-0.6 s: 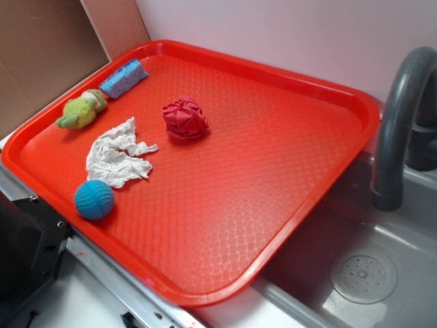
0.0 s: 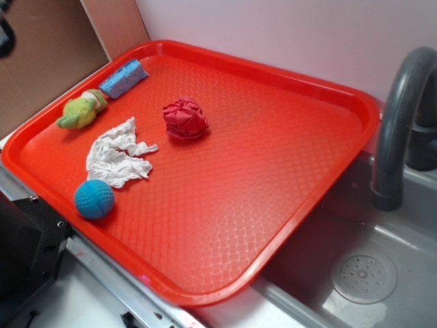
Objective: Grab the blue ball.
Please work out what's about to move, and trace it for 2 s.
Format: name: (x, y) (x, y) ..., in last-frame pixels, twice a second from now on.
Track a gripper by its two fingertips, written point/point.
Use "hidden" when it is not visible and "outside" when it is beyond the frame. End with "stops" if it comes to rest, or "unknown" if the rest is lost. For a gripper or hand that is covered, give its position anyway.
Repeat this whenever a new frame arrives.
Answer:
robot's right gripper: outside/(3, 38) (18, 92)/(55, 105) (62, 154)/(98, 175) (84, 192)/(117, 215) (95, 202)/(120, 220)

